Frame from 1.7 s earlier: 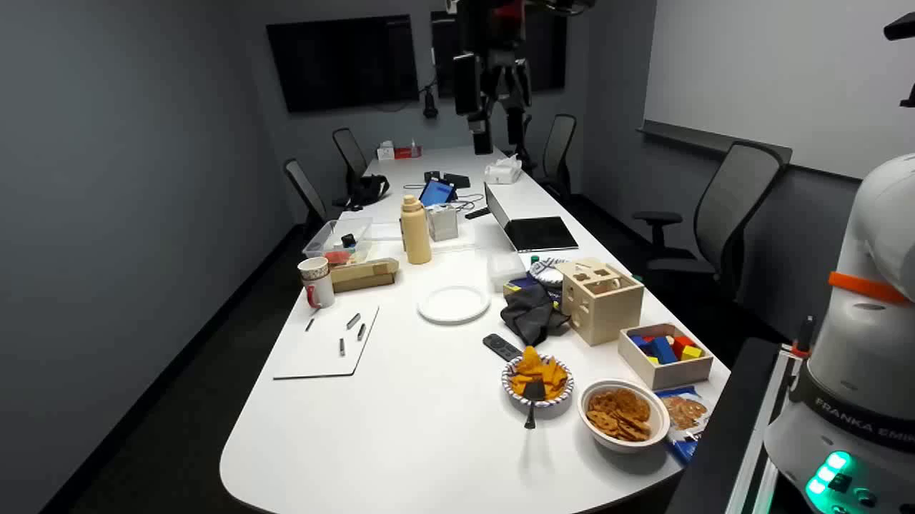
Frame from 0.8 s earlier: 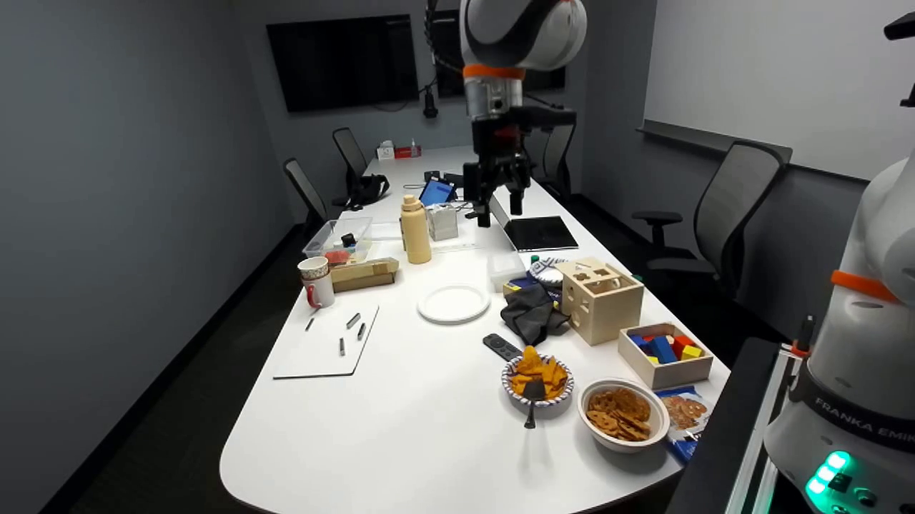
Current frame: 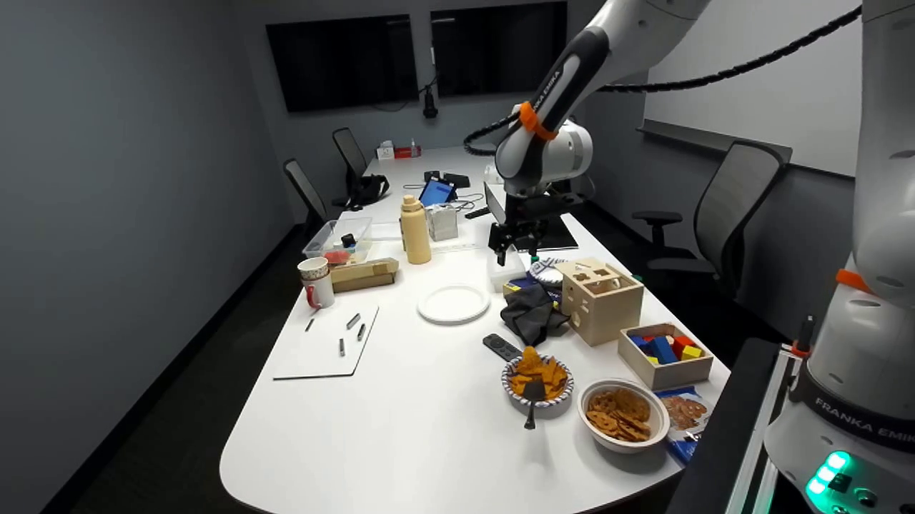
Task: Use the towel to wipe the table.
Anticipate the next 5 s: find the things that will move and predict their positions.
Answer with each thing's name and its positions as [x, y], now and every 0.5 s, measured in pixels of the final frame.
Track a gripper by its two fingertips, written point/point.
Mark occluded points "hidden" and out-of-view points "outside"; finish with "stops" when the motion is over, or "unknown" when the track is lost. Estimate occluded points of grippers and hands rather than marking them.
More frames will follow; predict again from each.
gripper: [531, 255]/[502, 264] [534, 282]/[503, 285] [535, 293]/[503, 289] [545, 305]/[512, 302] [544, 314]/[511, 313] [544, 317]/[512, 317] [541, 324]/[525, 324] [529, 324]/[527, 324] [514, 336]/[512, 336] [529, 335]/[526, 335] [532, 330]/[530, 330]

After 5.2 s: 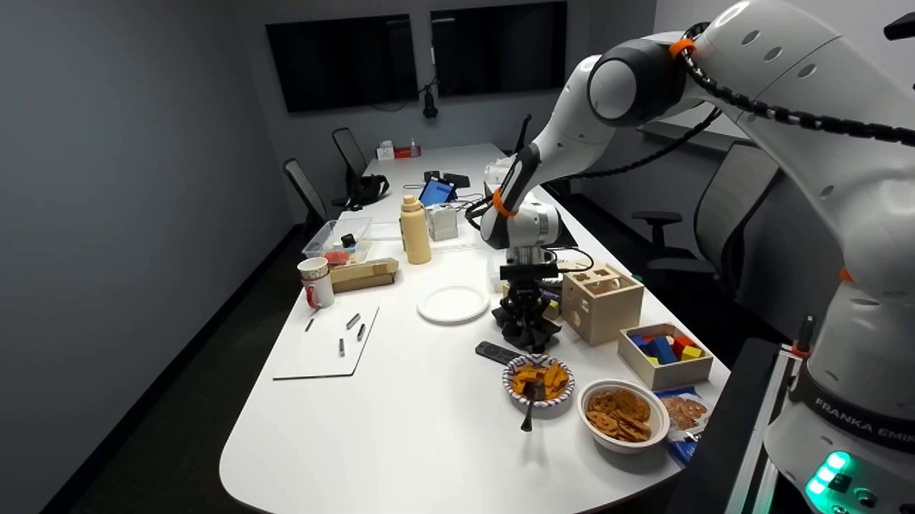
dark gray towel: [525, 327] [534, 329] [550, 323] [526, 327] [525, 329] [523, 326] [510, 328] [510, 329] [521, 328] [520, 328] [505, 330]
gripper: [528, 334]/[526, 334] [540, 338]/[538, 338] [554, 330]/[552, 331] [523, 336]/[521, 336] [526, 344]/[524, 344] [531, 331]/[529, 331] [520, 334]/[517, 335] [507, 342]/[505, 342] [528, 339]/[526, 339] [536, 329]/[533, 330] [514, 335]/[512, 335]

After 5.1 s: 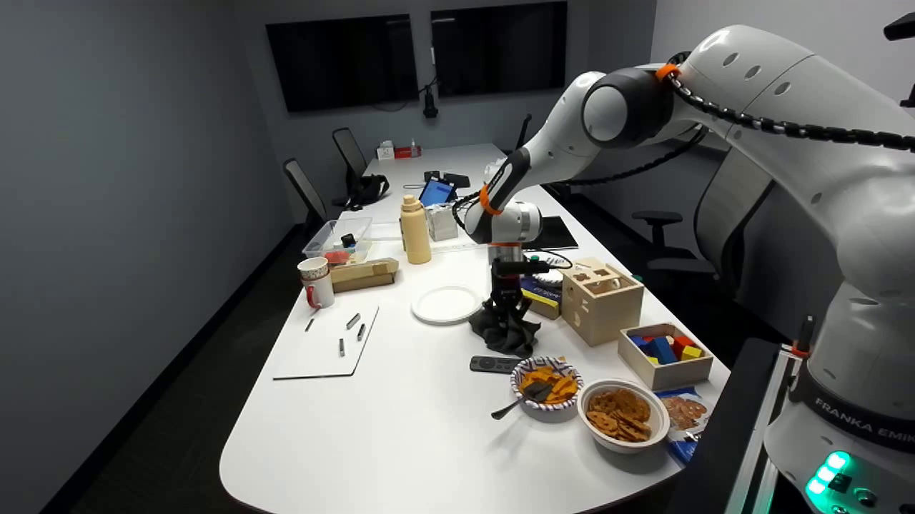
dark gray towel: [503, 330] [512, 331] [528, 329] [528, 326] [516, 329] [521, 332] [537, 328] [533, 325] [515, 328] [516, 335] [534, 331]
gripper: [512, 336]/[510, 337] [516, 342]/[514, 342] [541, 335]/[539, 336] [539, 333]/[537, 333] [519, 337]/[517, 337] [529, 339]/[527, 340] [558, 328]/[556, 328] [543, 327]/[541, 327] [525, 333]/[523, 333] [526, 339]/[524, 340] [552, 333]/[550, 333]

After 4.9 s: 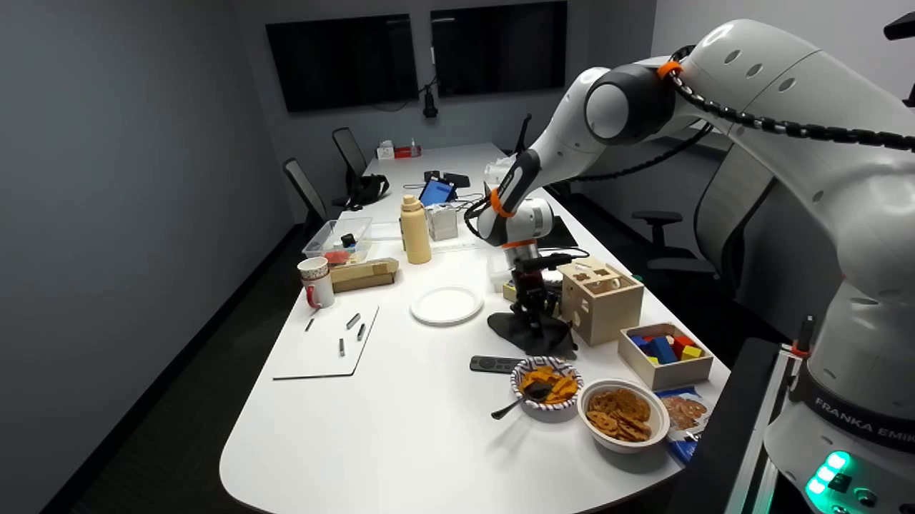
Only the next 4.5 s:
dark gray towel: [532, 333] [540, 326] [524, 330] [517, 333] [538, 330] [531, 327] [503, 308] [482, 319] [472, 333] [467, 340]
gripper: [545, 335]/[543, 336] [551, 328]/[549, 329] [531, 330]/[529, 331] [527, 338]/[525, 338] [549, 332]/[547, 332] [541, 325]/[539, 325] [508, 304]/[506, 304] [484, 307]/[483, 307] [478, 329]/[476, 330] [481, 331]/[470, 333]

